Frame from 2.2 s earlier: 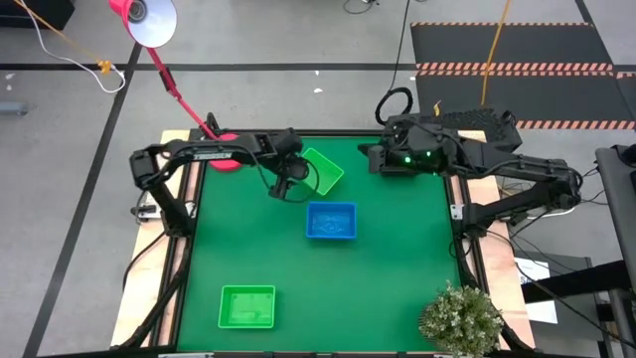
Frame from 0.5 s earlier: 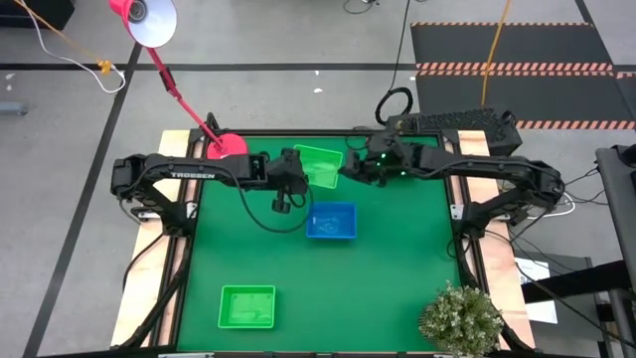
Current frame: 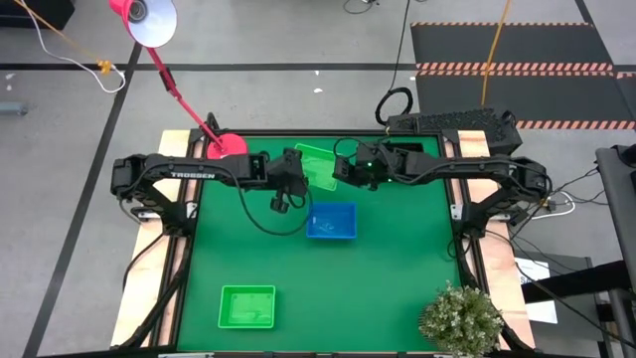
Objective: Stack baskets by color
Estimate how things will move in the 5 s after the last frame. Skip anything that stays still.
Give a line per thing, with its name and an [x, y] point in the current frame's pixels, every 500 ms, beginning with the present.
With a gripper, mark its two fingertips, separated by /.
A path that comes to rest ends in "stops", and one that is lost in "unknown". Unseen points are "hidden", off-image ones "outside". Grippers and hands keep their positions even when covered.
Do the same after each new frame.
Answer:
green plastic basket: [314, 167] [314, 163] [314, 160] [312, 165] [311, 167] [310, 169] [285, 193] [253, 223] [244, 267] [240, 303] [244, 310]
robot's left gripper: [302, 180]/[302, 181] [306, 178]/[305, 191] [304, 148]/[308, 166] [319, 143]/[319, 157] [316, 144]/[316, 151] [314, 149]/[314, 150] [289, 156]/[289, 156] [259, 194]/[259, 194] [250, 247]/[250, 247] [245, 283]/[245, 283] [249, 290]/[249, 290]
robot's right gripper: [331, 175]/[335, 177] [332, 171]/[333, 171] [333, 168]/[333, 168] [334, 169]/[334, 169] [335, 170]/[335, 170] [332, 171]/[333, 171] [327, 177]/[332, 175] [330, 185]/[333, 183] [332, 214]/[333, 211] [338, 234]/[338, 233] [340, 241]/[340, 241]

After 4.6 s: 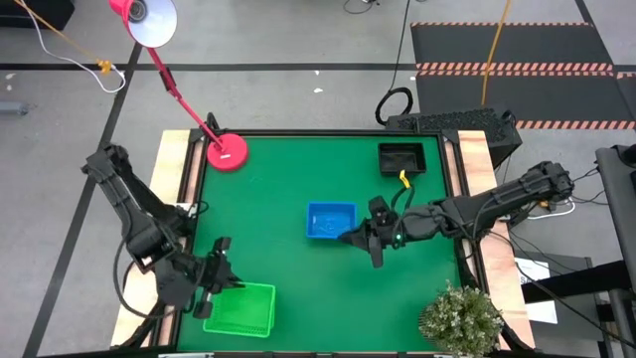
robot's left gripper: [245, 287]/[245, 287] [250, 290]/[250, 290] [248, 291]/[248, 291] [247, 291]/[247, 292] [247, 288]/[247, 290] [251, 282]/[250, 294] [269, 262]/[268, 268] [273, 189]/[273, 189] [273, 163]/[274, 165] [277, 180]/[277, 181] [278, 194]/[278, 194]
robot's right gripper: [339, 236]/[339, 236] [340, 242]/[340, 242] [340, 242]/[340, 242] [341, 244]/[341, 244] [341, 244]/[341, 244] [341, 244]/[341, 244] [342, 241]/[342, 241] [366, 197]/[366, 197] [389, 182]/[389, 182] [389, 198]/[389, 198] [397, 209]/[397, 209]

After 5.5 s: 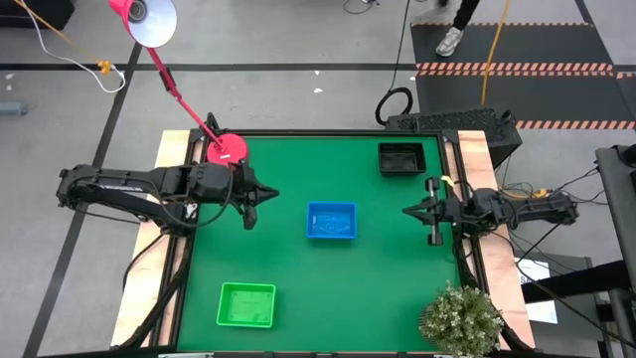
robot's left gripper: [279, 193]/[279, 193] [279, 192]/[279, 192] [279, 192]/[279, 192] [279, 195]/[279, 196] [267, 205]/[267, 205] [256, 212]/[256, 212] [252, 215]/[252, 215] stops

